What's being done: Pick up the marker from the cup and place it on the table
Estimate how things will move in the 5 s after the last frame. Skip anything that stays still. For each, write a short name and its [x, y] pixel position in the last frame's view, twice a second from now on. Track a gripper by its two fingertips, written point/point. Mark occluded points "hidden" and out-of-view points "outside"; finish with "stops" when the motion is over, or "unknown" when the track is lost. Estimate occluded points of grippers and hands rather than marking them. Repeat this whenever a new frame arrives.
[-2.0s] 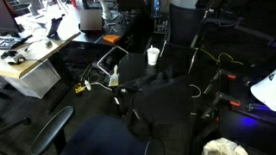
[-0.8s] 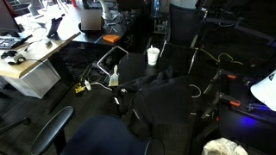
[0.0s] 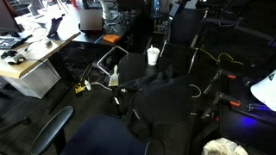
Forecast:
gripper: [175, 18]/[170, 23] [170, 28]/[161, 32] [168, 33]/[159, 36] [168, 34]/[159, 37] [165, 39]/[155, 42] [162, 42]/[152, 45] [159, 47]/[153, 49] [158, 48]/[152, 50] [157, 49]/[151, 51] stops

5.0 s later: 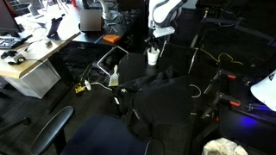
blue and white marker: [152, 53] [152, 53] [153, 54] [153, 53] [153, 48] [154, 42] [152, 41] [149, 44] [147, 49] [145, 55] [144, 59]
gripper: [155, 50]/[150, 52] [154, 52]/[151, 53] [153, 52]/[152, 53] [152, 51]/[151, 52] [153, 45]/[152, 46] [154, 39]/[153, 39] [152, 35]/[151, 36] [149, 40]/[148, 40] [146, 44]/[145, 45] [144, 50]/[143, 51] [142, 56]/[142, 57]

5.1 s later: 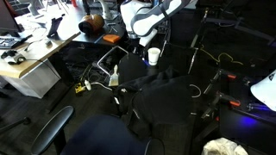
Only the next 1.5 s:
blue and white marker: [144, 60] [142, 62] [138, 65] [138, 65]
gripper: [142, 57]/[142, 58] [141, 58]/[140, 60] [140, 54]/[136, 60] [138, 46]/[131, 54]

